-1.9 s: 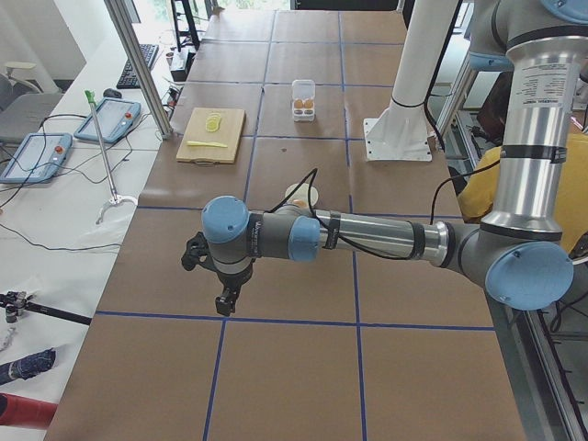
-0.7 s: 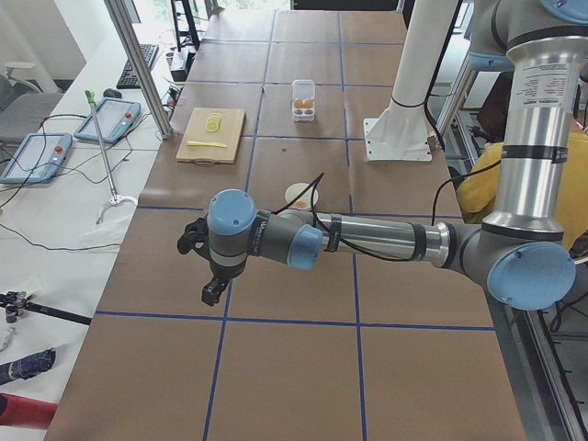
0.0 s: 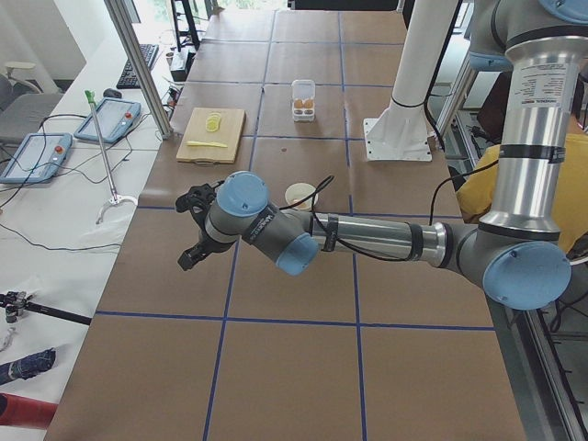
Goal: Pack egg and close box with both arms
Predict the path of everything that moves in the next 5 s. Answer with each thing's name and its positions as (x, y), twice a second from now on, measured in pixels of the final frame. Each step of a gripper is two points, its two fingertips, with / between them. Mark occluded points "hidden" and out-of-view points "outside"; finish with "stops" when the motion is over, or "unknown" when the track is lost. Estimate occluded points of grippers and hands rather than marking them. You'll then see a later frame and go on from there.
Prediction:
robot's left gripper: (189, 259)/(219, 241) (200, 241)/(229, 228) (229, 217)/(249, 198) (264, 190)/(273, 171) (282, 190)/(287, 173) (290, 196)/(295, 181) (294, 200)/(299, 186) (294, 204)/(300, 189) stops

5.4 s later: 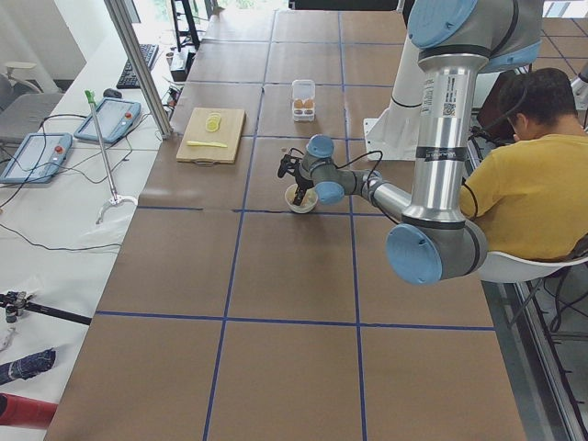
brown egg: (298, 200) (297, 196) (295, 192) (285, 166) (279, 135) (288, 124) (297, 113) (301, 111) (305, 110) stops
robot's left gripper: (295, 204)/(300, 191) (294, 202)/(298, 193) (288, 195)/(293, 187) (271, 167)/(280, 160) (264, 125)/(275, 121) (277, 109)/(287, 106) (294, 105)/(304, 103) (301, 101)/(310, 99) (301, 99)/(310, 97) (299, 99)/(314, 96) (295, 99)/(313, 95)

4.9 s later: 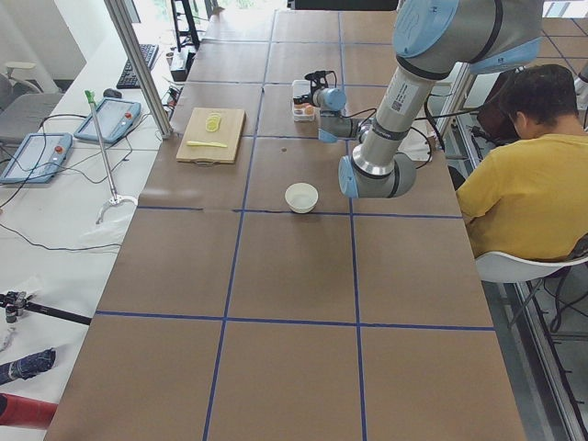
robot's left gripper: (296, 99)/(314, 95) (281, 103)/(300, 99) (251, 117)/(272, 114) (203, 152)/(229, 149) (182, 235)/(209, 221) (202, 319)/(223, 293) (236, 325)/(247, 293) (234, 316)/(245, 284) (231, 314)/(244, 282) stops
robot's right gripper: (289, 10)/(285, 2) (289, 10)/(285, 2) (289, 10)/(286, 2) (289, 11)/(286, 2) (290, 11)/(286, 3) (290, 12)/(287, 3) (289, 11)/(287, 3) (288, 16)/(286, 9) (289, 45)/(291, 41) (297, 66)/(297, 66) (296, 82)/(296, 82)

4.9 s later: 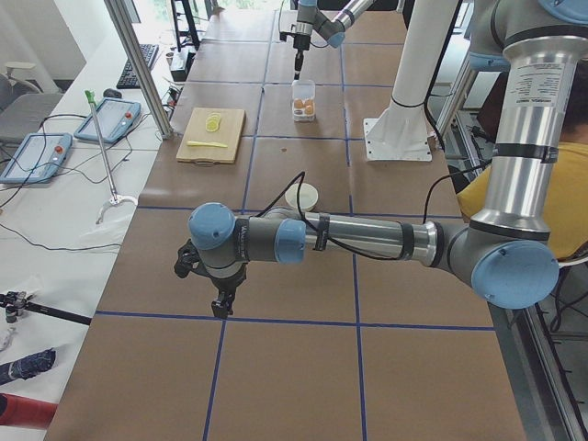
robot's right gripper: (297, 81)/(297, 81) (296, 88)/(296, 88) (296, 90)/(296, 90) (292, 86)/(292, 86) (284, 66)/(284, 66) (284, 37)/(284, 32) (295, 12)/(294, 3) (303, 12)/(304, 4) (305, 15)/(306, 7) stops

